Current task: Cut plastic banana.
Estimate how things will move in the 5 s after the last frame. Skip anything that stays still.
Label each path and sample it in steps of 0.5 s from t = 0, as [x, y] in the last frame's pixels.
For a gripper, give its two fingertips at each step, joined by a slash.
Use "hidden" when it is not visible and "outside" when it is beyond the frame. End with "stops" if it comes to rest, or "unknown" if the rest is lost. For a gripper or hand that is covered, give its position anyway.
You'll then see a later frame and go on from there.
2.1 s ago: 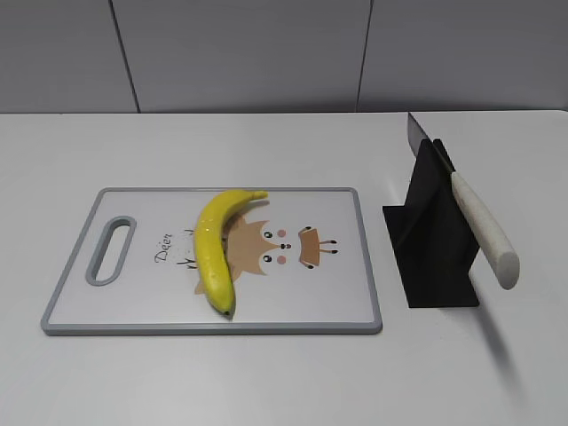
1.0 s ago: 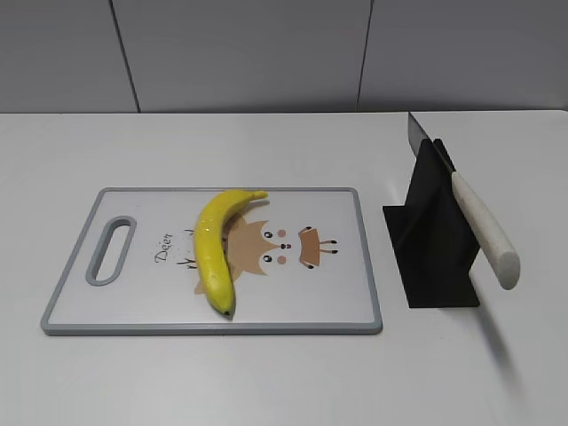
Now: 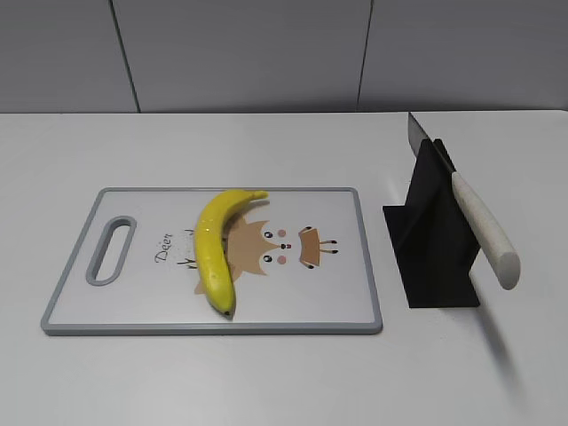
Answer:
white-handled knife: [461, 189] [461, 189] [461, 189] [461, 189] [461, 189] [461, 189] [476, 181] [495, 149] [488, 96] [435, 83] [363, 111]
robot's right gripper: outside outside outside [485, 220]/[543, 206] [452, 264]/[504, 250] [465, 258]/[488, 252] [469, 250]/[490, 246] [514, 196]/[534, 190] [534, 126]/[551, 117] [493, 121]/[505, 107] [423, 134]/[427, 120]

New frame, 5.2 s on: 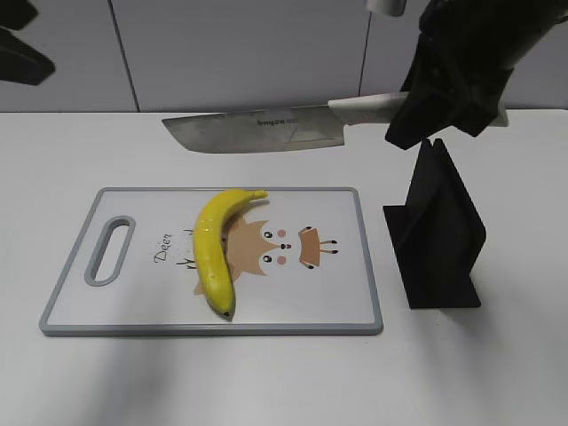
white-handled knife: [334, 122] [293, 113] [265, 118] [254, 151] [253, 193] [254, 221] [258, 188] [267, 155] [295, 125] [350, 98] [423, 72]
robot's left gripper: [42, 18]/[52, 86] [166, 97]/[160, 153] [158, 137]/[158, 140] [156, 170]/[155, 170] [172, 217]/[171, 217] [186, 247]/[186, 247] [176, 201]/[176, 201] [177, 141]/[172, 187] [125, 43]/[145, 94] outside/[35, 57] outside
robot's right gripper: [391, 140]/[393, 126] [338, 124]/[338, 112] [336, 127]/[335, 114] [322, 176]/[322, 165] [318, 213]/[318, 203] [313, 246]/[314, 235] [312, 196]/[313, 185] [329, 177]/[330, 167] [348, 142]/[351, 132] [365, 99]/[372, 91] [449, 88]/[465, 82]

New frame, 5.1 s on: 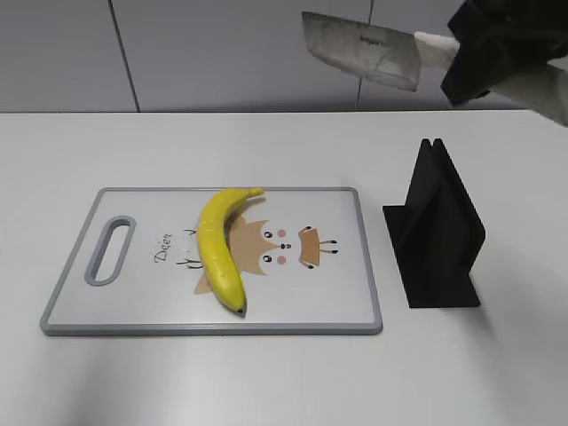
white-handled knife: [435, 67] [475, 119] [496, 148] [501, 157] [501, 157] [494, 160] [486, 165] [480, 179] [476, 189] [473, 199] [470, 208]
robot's right gripper: [453, 93]/[470, 88] [502, 162]/[522, 161] [503, 199]/[523, 199] [508, 197]/[528, 197] [508, 195]/[528, 196] [503, 193]/[522, 194] [482, 203]/[501, 203] [475, 215]/[494, 216] [478, 231]/[497, 232] [451, 234]/[506, 237] [493, 217]/[556, 203]

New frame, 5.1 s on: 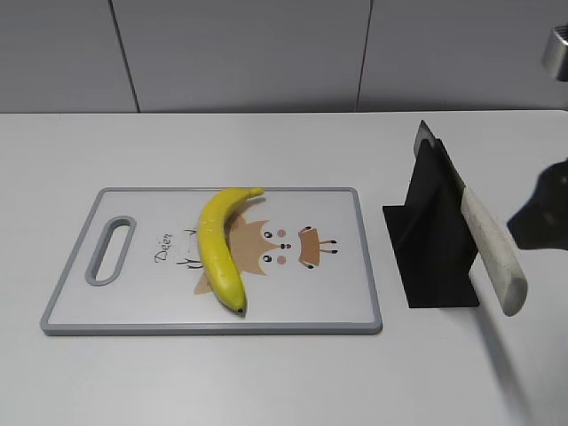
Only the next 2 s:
robot's right gripper: [528, 235]/outside outside outside outside outside

